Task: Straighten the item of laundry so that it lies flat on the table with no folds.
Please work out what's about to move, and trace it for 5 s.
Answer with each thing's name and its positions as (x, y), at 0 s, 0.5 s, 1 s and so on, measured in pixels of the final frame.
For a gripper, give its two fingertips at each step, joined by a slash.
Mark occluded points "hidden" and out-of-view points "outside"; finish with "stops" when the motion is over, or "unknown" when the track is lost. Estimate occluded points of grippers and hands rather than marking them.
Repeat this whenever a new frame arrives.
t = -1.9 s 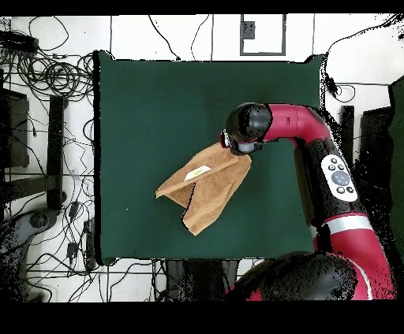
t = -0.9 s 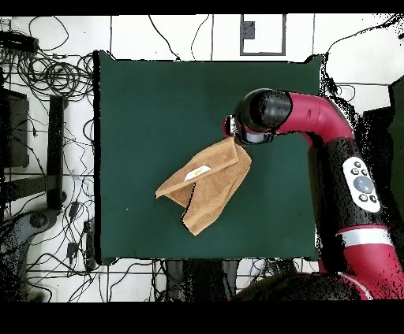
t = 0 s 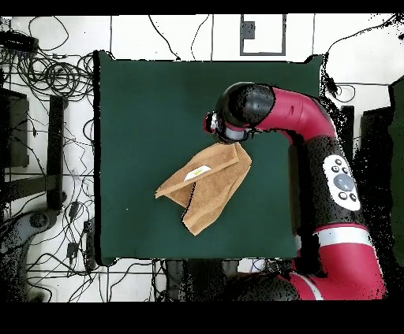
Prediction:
gripper: (214, 130)/(226, 133) (210, 135)/(222, 139) (208, 143)/(219, 148) (199, 154)/(210, 159) (199, 161)/(210, 166) (197, 161)/(208, 166) (196, 162)/(207, 167) (199, 166)/(210, 170) (200, 169)/(210, 173) stops

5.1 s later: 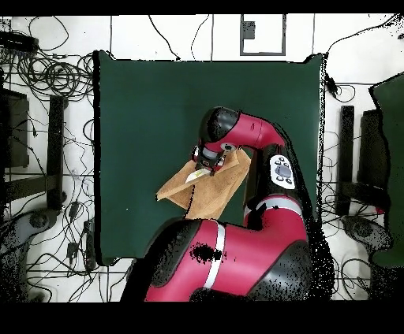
tan towel: (207, 184) (206, 184) (206, 184) (206, 183) (208, 178) (216, 146) (218, 133) (216, 130) stops
gripper: (203, 170)/(204, 170) (204, 170)/(204, 170) (203, 170)/(203, 170) (205, 164)/(205, 164) (214, 132)/(214, 132) (225, 85)/(225, 85) stops

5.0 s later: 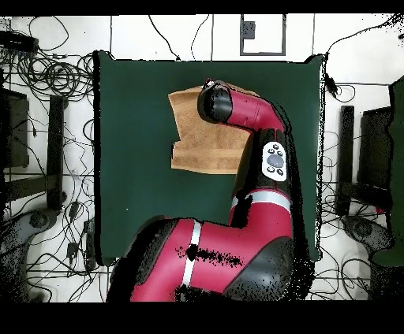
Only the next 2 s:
gripper: (224, 86)/(224, 86) (225, 85)/(225, 85) (222, 82)/(233, 87) (224, 82)/(235, 87) (244, 69)/(255, 76)

